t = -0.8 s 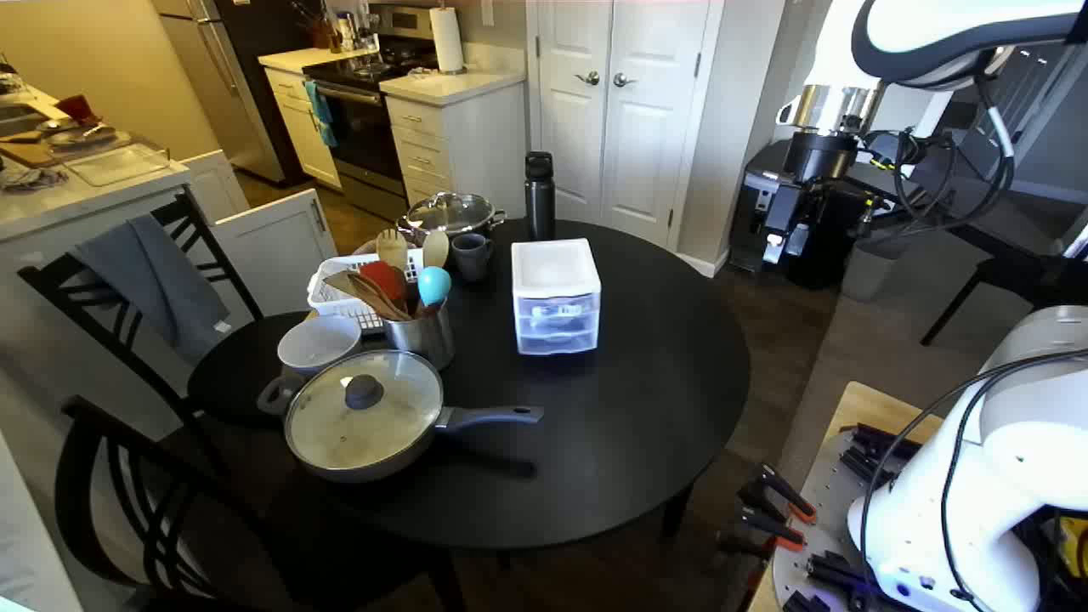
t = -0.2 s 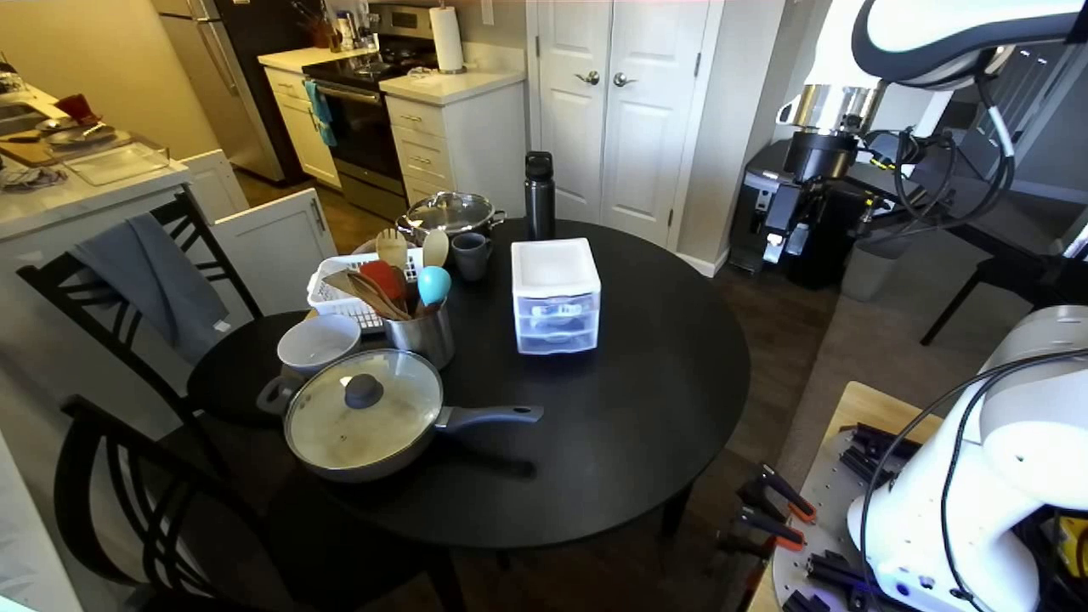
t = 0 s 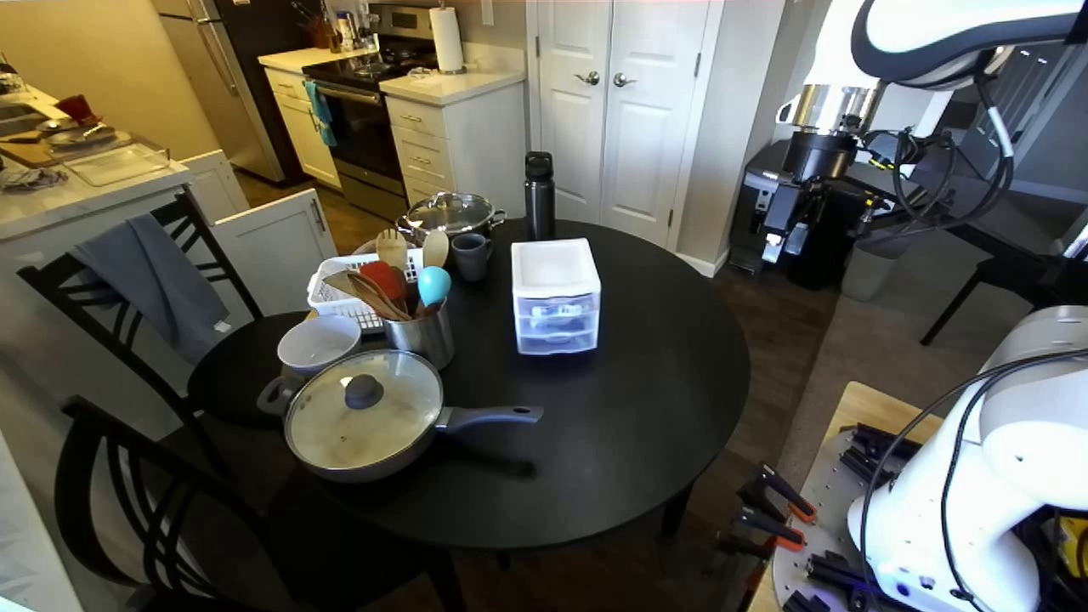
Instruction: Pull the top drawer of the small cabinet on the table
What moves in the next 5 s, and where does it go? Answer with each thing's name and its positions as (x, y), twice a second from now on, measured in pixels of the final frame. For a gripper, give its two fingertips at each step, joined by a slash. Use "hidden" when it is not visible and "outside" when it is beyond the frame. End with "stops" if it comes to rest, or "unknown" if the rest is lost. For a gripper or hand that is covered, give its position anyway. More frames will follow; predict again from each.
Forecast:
gripper: (792, 252)/(770, 261) (702, 254)/(680, 280) (648, 273)/(635, 315) (630, 253)/(622, 301) (616, 259)/(604, 308) (607, 275)/(595, 321) (593, 277)/(587, 320) (568, 271)/(564, 313) (564, 277)/(563, 307) (561, 291)/(561, 302) (560, 298)/(560, 302)

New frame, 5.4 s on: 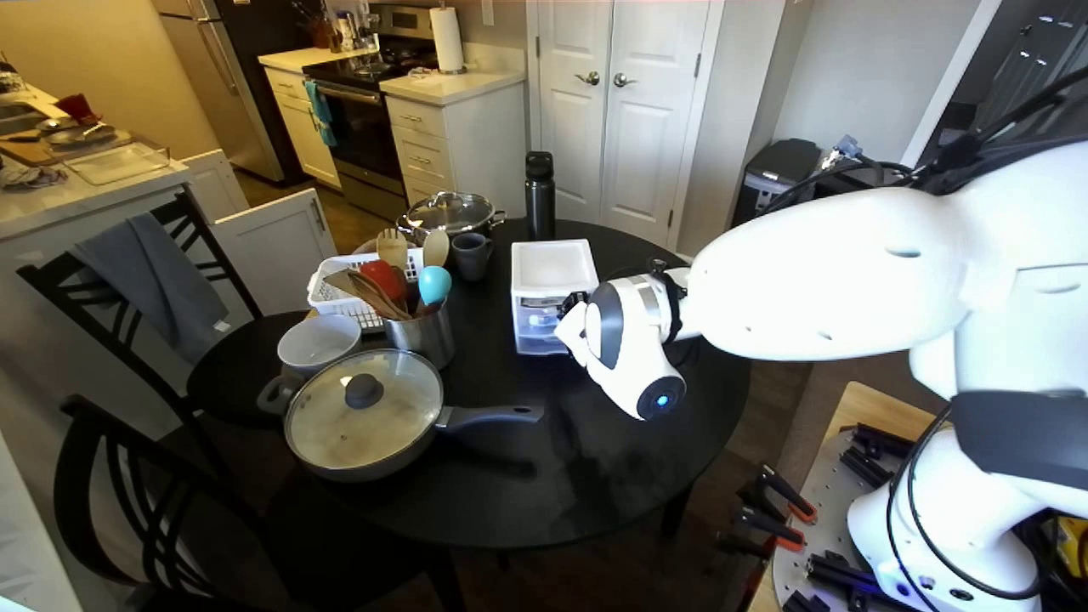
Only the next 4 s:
clear plastic top drawer: (554, 299) (552, 312) (551, 325) (549, 336) (548, 342) (545, 352) stops
gripper: (559, 308)/(559, 313) (555, 337)/(554, 343) (557, 350)/(557, 356) (553, 358)/(553, 363) (556, 363)/(557, 369) (549, 382)/(549, 388) (548, 388)/(548, 394) (544, 383)/(543, 401) (557, 354)/(554, 399)

